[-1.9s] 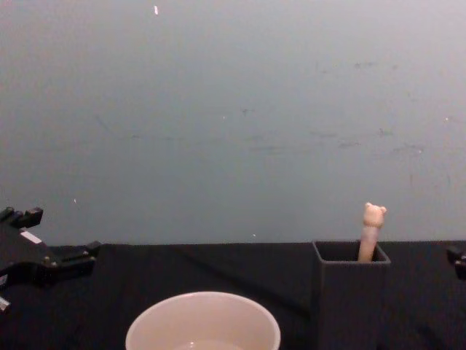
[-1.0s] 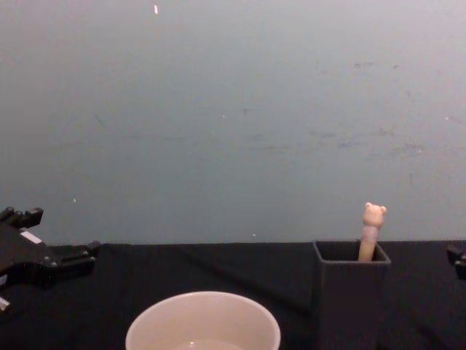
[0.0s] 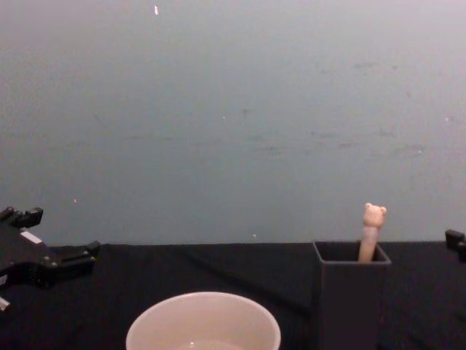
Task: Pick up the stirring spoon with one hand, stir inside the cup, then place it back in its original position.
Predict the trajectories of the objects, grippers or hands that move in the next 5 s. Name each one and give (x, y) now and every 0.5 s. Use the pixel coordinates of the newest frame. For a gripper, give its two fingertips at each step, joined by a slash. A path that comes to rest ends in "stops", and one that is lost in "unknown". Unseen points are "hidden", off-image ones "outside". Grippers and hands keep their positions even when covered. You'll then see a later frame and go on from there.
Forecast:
metal spoon with bear-topped beige handle: (361, 277) (361, 277) (361, 277) (361, 277) (361, 277) (361, 277) (361, 277) (361, 277) (365, 276) (367, 276) (368, 259)
robot's right gripper: (453, 239)/outside (434, 243)/outside (389, 245)/(431, 225) (364, 234)/(405, 216) (352, 232)/(393, 215) (351, 230)/(392, 214) (351, 230)/(392, 214) (354, 229)/(389, 215) (364, 225)/(380, 218) (369, 223)/(378, 220) (365, 224)/(374, 220)

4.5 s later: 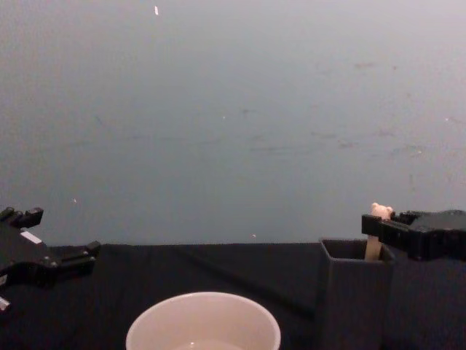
metal spoon with bear-topped beige handle: (367, 276) (368, 259) (369, 243) (371, 210) (369, 171) (345, 152) (288, 172) (249, 229) (228, 281) (206, 307) (193, 303)
robot's right gripper: (369, 223)/(378, 220) (365, 224)/(374, 220) (370, 196)/(379, 194) (380, 147)/(389, 146) (387, 103)/(396, 104) (367, 82)/(376, 84) (300, 98)/(309, 99) (253, 158)/(263, 155) (228, 211)/(238, 205) (197, 243)/(208, 234) (178, 252)/(190, 244)

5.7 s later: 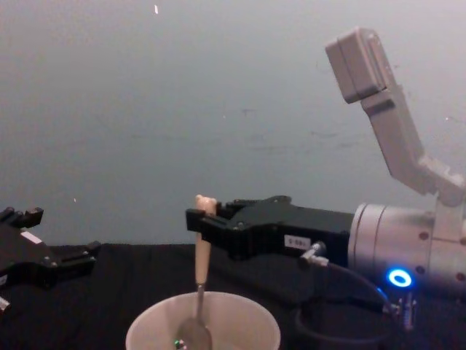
metal spoon with bear-topped beige handle: (200, 281) (238, 277) (249, 300) (217, 314) (181, 315) (197, 285) (232, 278) (216, 283) (200, 289) (184, 294) (218, 271)
robot's right gripper: (194, 218)/(206, 212) (232, 214)/(242, 207) (245, 233)/(254, 225) (208, 249)/(218, 240) (172, 246)/(184, 238) (191, 217)/(202, 212) (226, 216)/(236, 210) (239, 231)/(248, 224) (197, 239)/(207, 231) (176, 227)/(188, 220) (208, 208)/(219, 202)

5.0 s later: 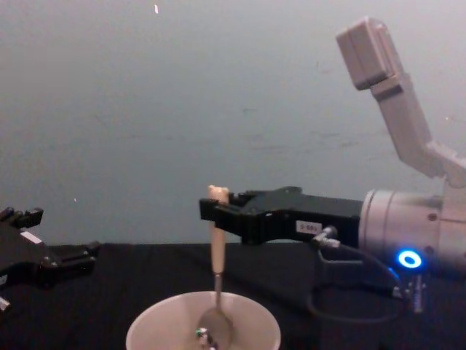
metal spoon with bear-topped beige handle: (218, 271) (244, 276) (232, 309) (191, 313) (204, 305) (217, 296) (233, 295) (240, 284) (245, 273) (250, 257) (250, 256)
robot's right gripper: (208, 208)/(219, 202) (235, 210)/(245, 204) (226, 238)/(236, 230) (184, 238)/(195, 230) (175, 237)/(186, 230) (205, 230)/(216, 224) (230, 234)/(240, 227) (237, 214)/(247, 207) (243, 206)/(253, 200) (250, 191)/(260, 186) (249, 190)/(259, 185)

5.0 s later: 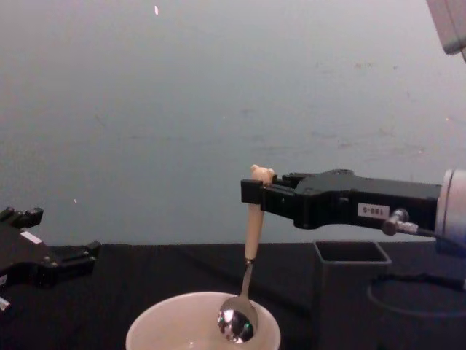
metal spoon with bear-topped beige handle: (250, 256) (257, 240) (278, 208) (305, 178) (330, 155) (352, 146) (368, 162) (370, 192) (366, 226) (362, 251) (362, 263)
robot's right gripper: (249, 190)/(259, 185) (256, 174)/(266, 171) (284, 141)/(294, 140) (316, 115)/(325, 115) (345, 95)/(354, 97) (371, 77)/(380, 79) (387, 94)/(395, 95) (382, 131)/(391, 131) (373, 166)/(381, 165) (364, 198)/(373, 197) (365, 214)/(374, 212)

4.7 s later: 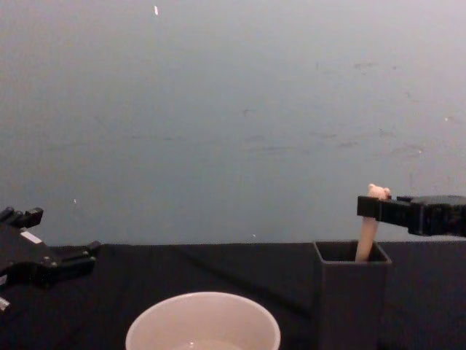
metal spoon with bear-topped beige handle: (361, 260) (363, 265) (364, 270) (365, 274) stops
robot's right gripper: (365, 205)/(374, 203) (366, 217)/(375, 215) (365, 220)/(375, 218) (366, 220)/(375, 218) (353, 220)/(381, 215) (349, 218)/(389, 211) (385, 129)/(435, 126) (411, 217)/outside (412, 256)/outside stops

